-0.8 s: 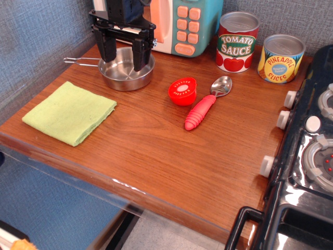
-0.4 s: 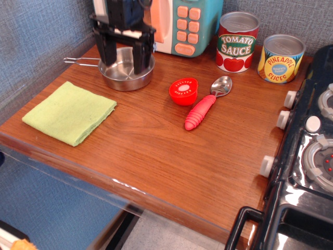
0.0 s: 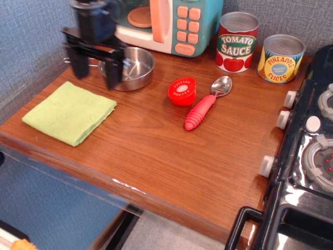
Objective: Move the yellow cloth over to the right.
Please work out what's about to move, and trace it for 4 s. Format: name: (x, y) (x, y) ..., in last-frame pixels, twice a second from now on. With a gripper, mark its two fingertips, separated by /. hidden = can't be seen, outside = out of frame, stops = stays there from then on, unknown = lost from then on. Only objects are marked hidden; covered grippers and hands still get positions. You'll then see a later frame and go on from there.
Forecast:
yellow cloth: (70, 113) (70, 113) (70, 113) (75, 117) (84, 123) (128, 137) (153, 142) (158, 144) (158, 144)
black robot gripper: (81, 78)/(112, 89) (60, 93)/(88, 102) (48, 105)/(74, 114) (54, 110)/(79, 122) (62, 115)/(88, 127) (108, 125)/(136, 140) (134, 125)/(165, 143) (131, 110)/(166, 126) (123, 95)/(158, 110)

